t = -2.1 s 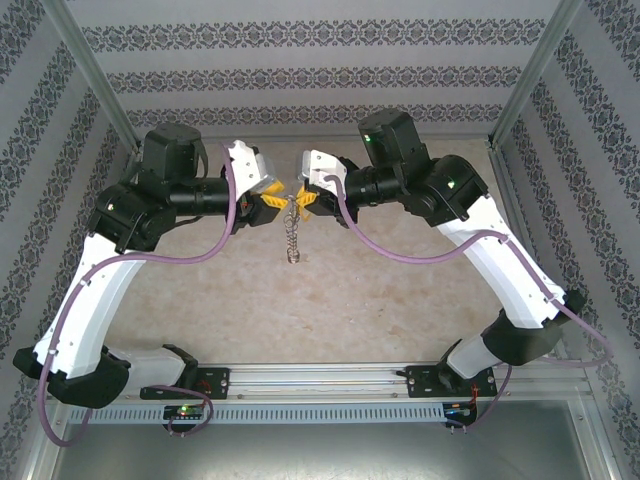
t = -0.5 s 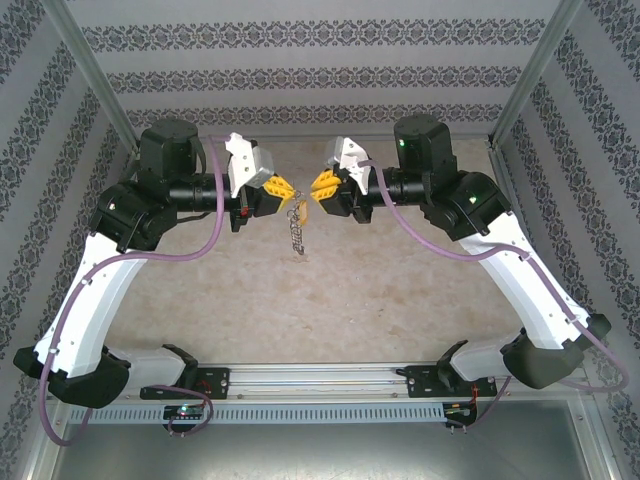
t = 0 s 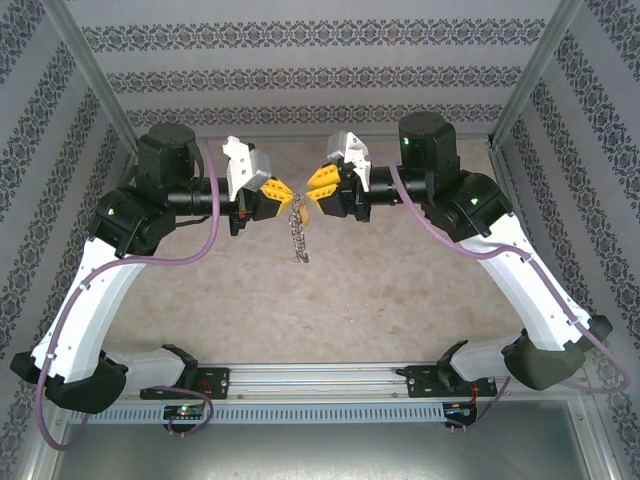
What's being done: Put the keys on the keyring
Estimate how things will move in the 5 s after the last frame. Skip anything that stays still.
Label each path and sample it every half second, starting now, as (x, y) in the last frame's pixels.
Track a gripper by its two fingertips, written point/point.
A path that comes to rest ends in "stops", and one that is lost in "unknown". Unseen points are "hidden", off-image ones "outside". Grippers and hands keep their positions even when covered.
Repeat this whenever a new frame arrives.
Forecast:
metal keyring holder plate: (298, 228) (297, 229) (296, 227) (289, 223) (268, 219) (264, 206) (272, 200) (292, 203) (288, 199) stops
key with yellow tag: (303, 211) (303, 210) (302, 209) (299, 208) (295, 208) (291, 199) (292, 184) (299, 177) (295, 181) stops
robot's left gripper: (292, 197)/(292, 197) (291, 196)/(291, 196) (290, 194)/(290, 194) (291, 190)/(291, 190) (293, 184)/(293, 184) (290, 173)/(290, 173) (286, 163)/(286, 163) stops
robot's right gripper: (307, 197)/(309, 186) (305, 201)/(306, 191) (302, 205)/(303, 195) (300, 199)/(300, 198) (295, 198)/(295, 197) (289, 188)/(289, 187) (289, 179)/(290, 172) (305, 178)/(309, 163) (293, 174)/(297, 159) (289, 171)/(290, 166) (288, 170)/(288, 169)

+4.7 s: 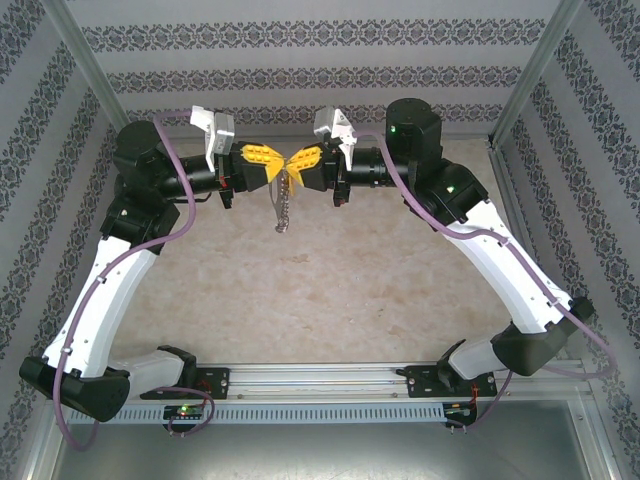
metal keyring holder plate: (281, 198) (286, 200) (295, 219) (293, 228) stops
key with yellow tag: (290, 181) (294, 181) (300, 205) (301, 207) (301, 210) stops
robot's left gripper: (283, 161)/(283, 161) (278, 160)/(282, 173) (279, 178)/(285, 195) (288, 191)/(291, 206) (292, 196)/(294, 206) (292, 200)/(294, 207) (294, 206)/(294, 206) (292, 202)/(292, 202) (293, 197)/(293, 197) stops
robot's right gripper: (288, 169)/(288, 168) (291, 171)/(291, 170) (297, 197)/(297, 196) (300, 202)/(300, 201) (300, 205)/(300, 204) (298, 207)/(298, 206) (300, 209)/(300, 207) (312, 211)/(314, 199) (310, 204)/(312, 192) (306, 204)/(307, 200) (304, 206)/(305, 197)

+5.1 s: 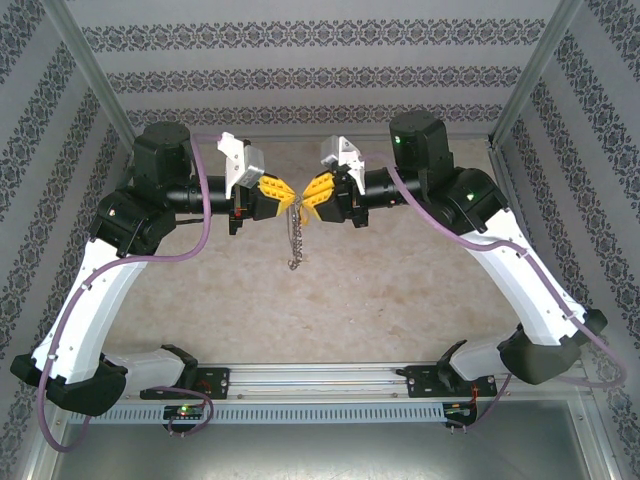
metal keyring holder plate: (295, 232) (293, 223) (284, 218) (280, 219) (284, 214) (291, 208) (293, 200) (293, 201) (298, 205) (295, 210) (292, 223)
key with yellow tag: (303, 212) (305, 204) (305, 204) (302, 197) (302, 195) (302, 192) (302, 188) (303, 186) (303, 187) (300, 194) (299, 203)
robot's left gripper: (293, 197)/(293, 197) (294, 192)/(294, 192) (296, 185)/(296, 185) (297, 181)/(297, 181) (294, 172)/(294, 172) (294, 170)/(294, 170) (294, 167)/(294, 167) (293, 166)/(293, 166) (286, 167)/(289, 179) (279, 173)/(282, 184) (283, 182)/(285, 191)
robot's right gripper: (304, 205)/(304, 198) (304, 199)/(304, 198) (299, 197)/(299, 196) (298, 193)/(298, 185) (309, 181)/(313, 168) (308, 174)/(312, 160) (302, 178)/(304, 166) (298, 174)/(298, 172) (302, 172)/(302, 171) (296, 187)/(297, 186) (296, 194)/(296, 193)

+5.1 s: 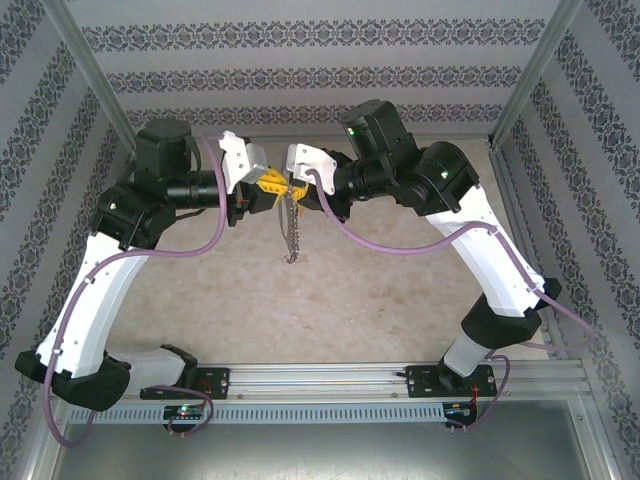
metal keyring holder plate: (290, 225) (299, 217) (297, 220) (298, 219) (300, 217) (298, 221) (296, 215) (289, 214) (286, 210) stops
key with yellow tag: (299, 204) (302, 204) (301, 205) (303, 204) (305, 202) (305, 202) (303, 199) (301, 191) (299, 185) stops
robot's left gripper: (286, 184)/(287, 190) (288, 190)/(289, 195) (290, 196)/(290, 196) (291, 197)/(291, 197) (292, 194)/(292, 194) (292, 187)/(292, 187) (291, 185)/(291, 185) (291, 181)/(291, 181) (289, 176)/(289, 176) stops
robot's right gripper: (295, 196)/(295, 195) (296, 196)/(297, 195) (296, 196)/(296, 195) (303, 199)/(305, 188) (305, 190)/(308, 181) (304, 193)/(305, 187) (303, 189)/(304, 188) (300, 188)/(300, 187) (295, 188)/(295, 187) (303, 181)/(303, 179) (303, 178)/(306, 166)

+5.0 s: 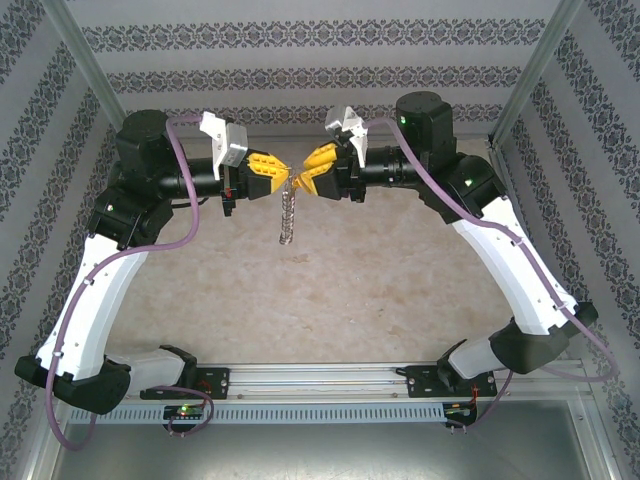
metal keyring holder plate: (288, 208) (295, 210) (296, 211) (292, 211) (288, 212) (292, 212) (289, 208) (287, 205) (290, 209) (299, 198) (314, 203)
key with yellow tag: (298, 181) (302, 180) (301, 182) (300, 185) (300, 188) (301, 188) (295, 182) (292, 178) (296, 183) (306, 172) (314, 183)
robot's left gripper: (287, 172)/(287, 172) (286, 170)/(286, 170) (287, 171)/(287, 171) (287, 171)/(287, 171) (286, 170)/(286, 170) (284, 172)/(284, 172) (280, 173)/(280, 173) (280, 173)/(280, 173) (282, 171)/(283, 175) (271, 156)/(290, 201) (265, 161)/(290, 196)
robot's right gripper: (303, 177)/(306, 166) (307, 179)/(310, 164) (297, 179)/(298, 166) (296, 182)/(297, 169) (297, 178)/(297, 177) (299, 176)/(300, 174) (295, 171)/(295, 170) (287, 163)/(288, 162) (286, 166)/(287, 165) (299, 154)/(299, 153) (314, 156)/(315, 156)

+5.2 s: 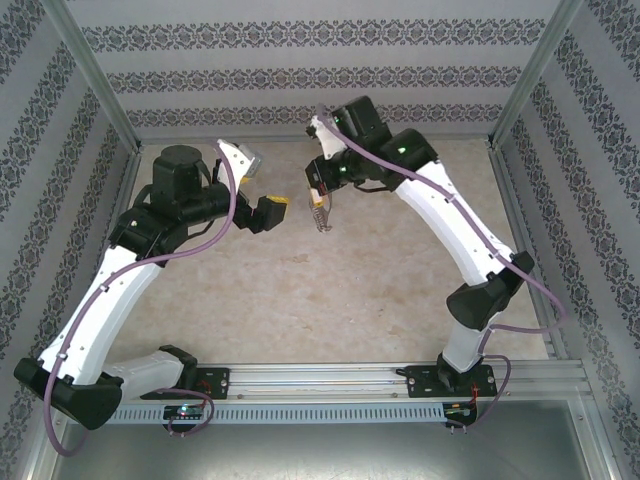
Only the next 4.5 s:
metal keyring holder plate: (321, 210) (288, 231) (297, 241) (306, 251) (314, 261) stops
key with yellow tag: (316, 194) (296, 210) (311, 235) (325, 260) (339, 284) (336, 285) stops
robot's left gripper: (259, 173)/(288, 201) (249, 183)/(280, 203) (255, 184)/(285, 203) (262, 181)/(291, 199) (262, 181)/(291, 199) (259, 179)/(288, 198) (227, 211)/(260, 218) (184, 239)/(220, 237) (182, 232)/(217, 230) (192, 223)/(226, 224)
robot's right gripper: (310, 177)/(311, 177) (293, 197)/(294, 197) (322, 232)/(323, 232) (340, 264)/(341, 264) (336, 271)/(337, 271) (341, 270)/(349, 271) (368, 224)/(402, 220) (432, 232)/(467, 243) (426, 218)/(460, 223) (420, 216)/(454, 220)

